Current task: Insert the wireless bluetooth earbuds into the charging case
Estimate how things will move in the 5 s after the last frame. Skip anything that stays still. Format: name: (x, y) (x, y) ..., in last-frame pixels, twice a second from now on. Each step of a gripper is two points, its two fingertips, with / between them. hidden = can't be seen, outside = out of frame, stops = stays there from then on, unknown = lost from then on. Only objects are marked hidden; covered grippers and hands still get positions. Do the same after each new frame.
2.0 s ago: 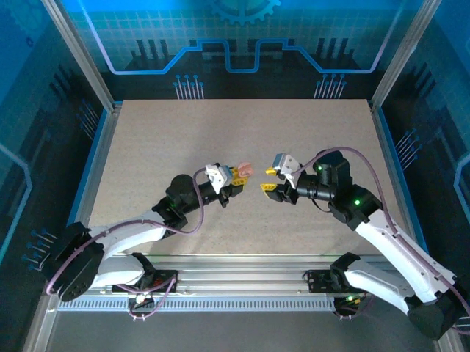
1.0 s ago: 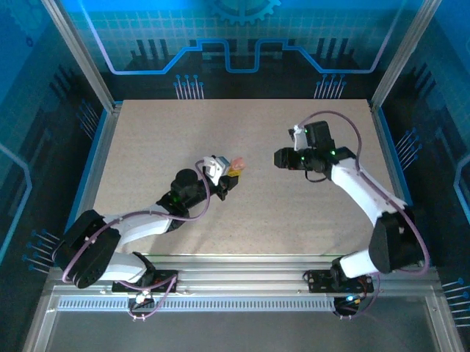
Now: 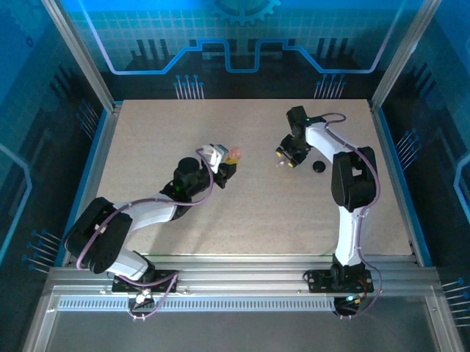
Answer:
pink charging case: (234, 153) (232, 153) (231, 153) (231, 150) (233, 154) (242, 158) (256, 160) (261, 160) (264, 156) (268, 154) (272, 151)
pink earbud: (281, 164) (281, 164) (281, 164) (281, 164) (285, 170) (290, 174) (296, 172) hidden hidden hidden (278, 149)
robot's left gripper: (233, 157)/(236, 160) (231, 156)/(234, 159) (230, 156)/(233, 158) (229, 154)/(233, 156) (231, 155)/(234, 158) (241, 161)/(244, 163) (256, 164)/(258, 167) (261, 165)/(263, 167) (264, 159)/(267, 161) (267, 160)/(269, 163) (272, 156)/(274, 159)
robot's right gripper: (281, 156)/(289, 163) (280, 158)/(286, 164) (280, 160)/(284, 165) (281, 161)/(284, 165) (284, 166)/(287, 169) (293, 174)/(295, 177) (298, 166)/(301, 169) (301, 161)/(305, 164) (294, 153)/(298, 155) (285, 145)/(289, 145) (281, 145)/(285, 144)

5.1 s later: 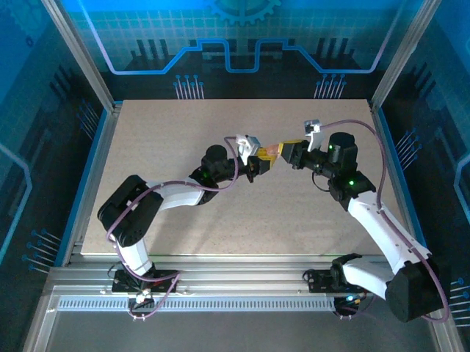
pink charging case: (272, 151) (272, 149) (272, 147) (272, 147) (272, 147) (272, 145) (272, 150) (273, 155) (274, 157) (277, 159) (281, 160)
pink earbud: (278, 149) (276, 147) (275, 146) (275, 146) (275, 147) (275, 146) (275, 151) (275, 156) (276, 159) hidden hidden
robot's right gripper: (280, 144)/(284, 144) (279, 143)/(282, 143) (278, 142)/(281, 141) (277, 143)/(280, 142) (275, 147)/(282, 144) (281, 147)/(295, 140) (290, 163)/(301, 147) (288, 177)/(296, 159) (279, 172)/(285, 154) (279, 173)/(282, 157) (289, 163)/(298, 149)

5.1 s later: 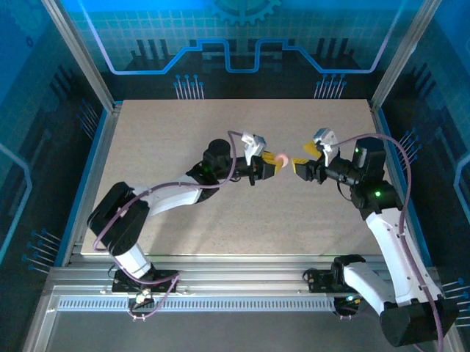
pink charging case: (281, 160) (286, 162) (289, 165) (289, 169) (293, 170) (299, 167) stops
robot's left gripper: (279, 161)/(281, 164) (285, 165)/(288, 165) (288, 169)/(292, 168) (288, 175)/(292, 173) (291, 174)/(294, 172) (300, 168)/(304, 166) (295, 170)/(305, 166) (264, 164)/(280, 162) (167, 152)/(195, 150) (140, 181)/(166, 177) (143, 161)/(169, 158)
robot's right gripper: (293, 159)/(304, 147) (309, 160)/(322, 161) (312, 164)/(324, 167) (317, 165)/(328, 169) (323, 165)/(335, 169) (323, 166)/(334, 170) (323, 166)/(335, 170) (322, 163)/(336, 168) (314, 164)/(337, 166) (304, 163)/(328, 159) (300, 167)/(324, 162)

